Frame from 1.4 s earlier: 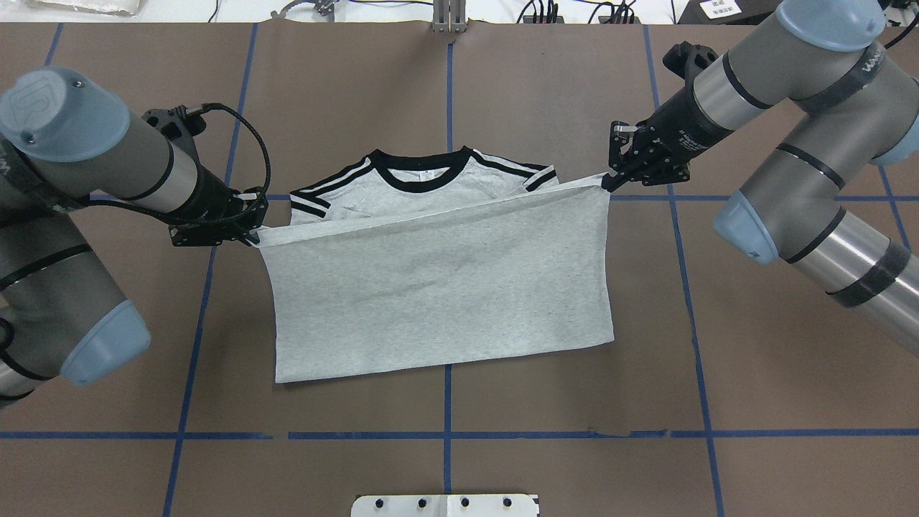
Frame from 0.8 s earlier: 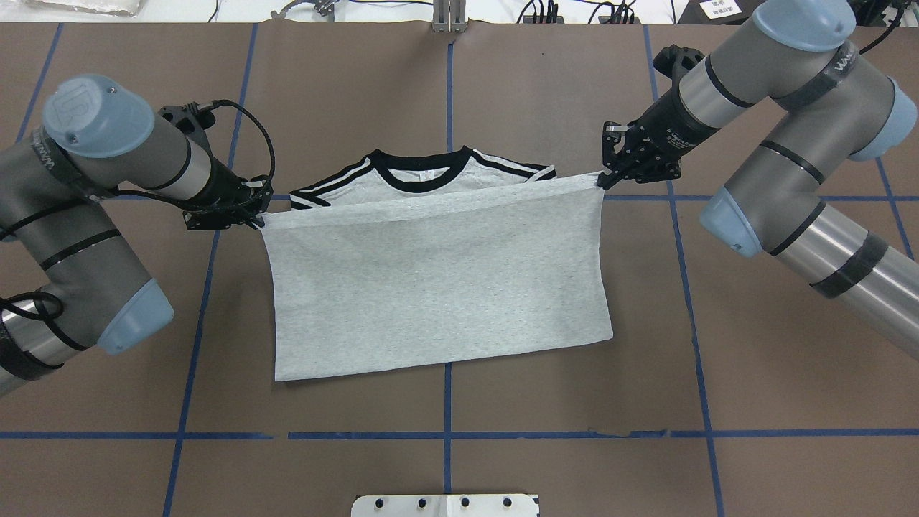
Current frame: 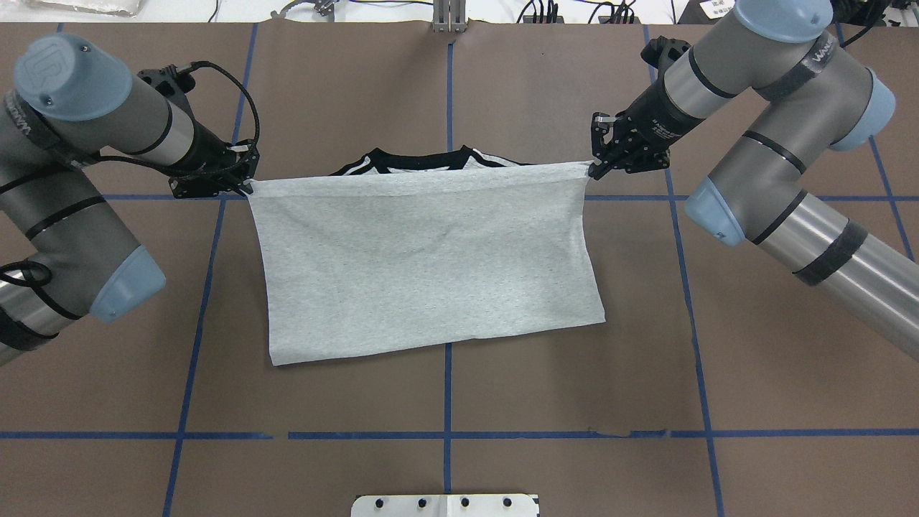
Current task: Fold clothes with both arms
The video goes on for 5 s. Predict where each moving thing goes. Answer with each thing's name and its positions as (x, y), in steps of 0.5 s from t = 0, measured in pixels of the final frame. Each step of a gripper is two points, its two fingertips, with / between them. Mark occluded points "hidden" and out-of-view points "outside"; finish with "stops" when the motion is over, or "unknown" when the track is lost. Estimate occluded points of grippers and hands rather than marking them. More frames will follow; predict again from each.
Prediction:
grey T-shirt with black trim: (431, 257) (432, 256) (433, 256) (434, 256) (434, 256) (434, 256) (434, 256) (434, 256) (434, 256) (459, 269) (500, 290)
robot's left gripper: (247, 190)/(249, 189) (264, 182)/(265, 181) (266, 180)/(268, 179) (268, 180)/(270, 179) (248, 185)/(283, 167) (237, 183)/(286, 158) (233, 176)/(283, 149) stops
robot's right gripper: (591, 174)/(593, 175) (597, 174)/(599, 175) (585, 170)/(587, 171) (573, 164)/(575, 165) (553, 154)/(588, 170) (541, 197)/(589, 214) (565, 267)/(615, 280) (571, 295)/(618, 305) (576, 302)/(606, 308) (591, 306)/(592, 306) (631, 315)/(632, 316)

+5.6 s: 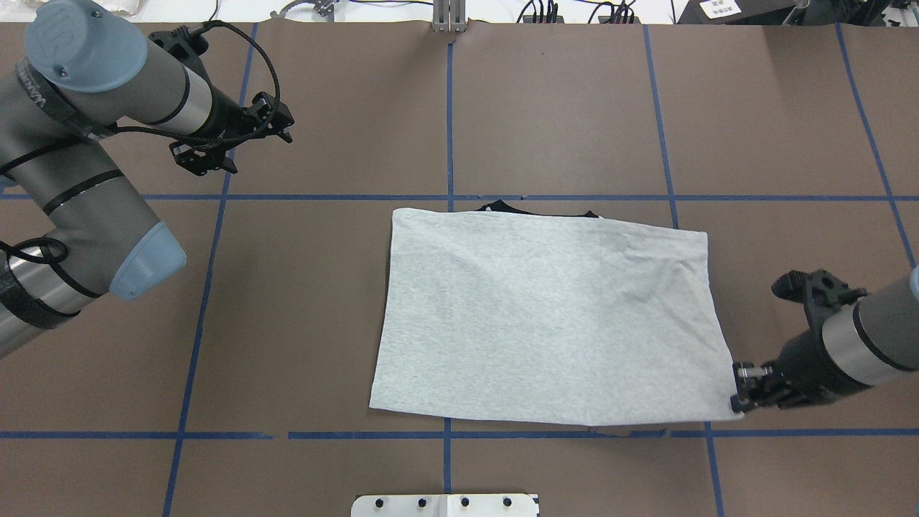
grey T-shirt with black trim: (550, 316) (569, 349) (582, 372) (582, 372) (582, 372) (582, 372) (582, 372) (582, 372) (579, 368) (565, 356) (525, 332)
robot's left gripper: (237, 167)/(287, 139) (238, 167)/(288, 140) (261, 190)/(313, 165) (333, 306)/(385, 279) (371, 400)/(420, 370) (376, 419)/(421, 391) (376, 419)/(417, 394) (392, 410)/(405, 402) (400, 401)/(401, 400) (378, 339)/(379, 338) (344, 269)/(346, 268)
robot's right gripper: (732, 405)/(733, 405) outside (678, 507)/(725, 513) (648, 341)/(703, 360) (656, 280)/(708, 305) (656, 278)/(709, 303) (656, 278)/(709, 303) (659, 279)/(711, 304) (660, 279)/(713, 304) (657, 275)/(709, 300) (646, 263)/(698, 288)

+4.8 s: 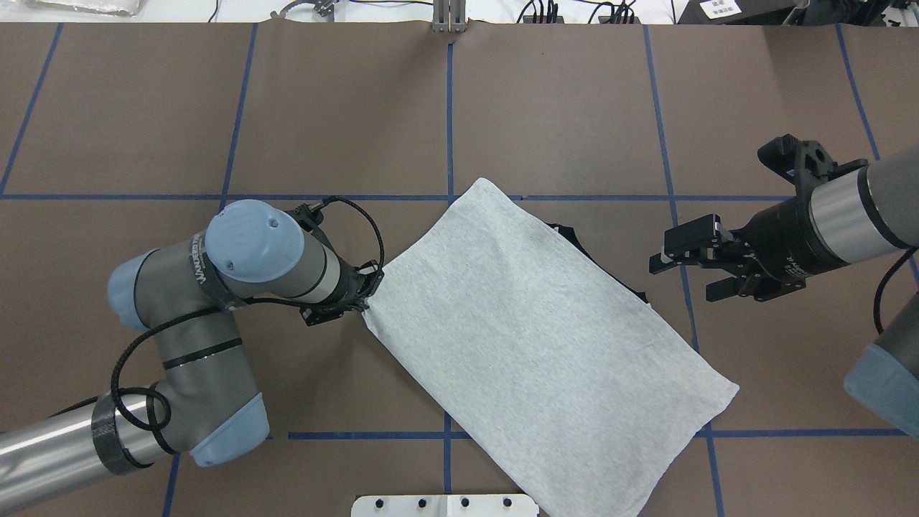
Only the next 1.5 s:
grey T-shirt with black trim: (547, 348) (502, 315) (469, 286) (462, 269)
robot's left gripper: (362, 304)/(363, 303) (334, 228)/(335, 227) (333, 166)/(334, 166) (364, 120)/(366, 120)
robot's right gripper: (651, 268)/(704, 293) (640, 259)/(692, 284) (633, 255)/(685, 280) (633, 255)/(685, 280)

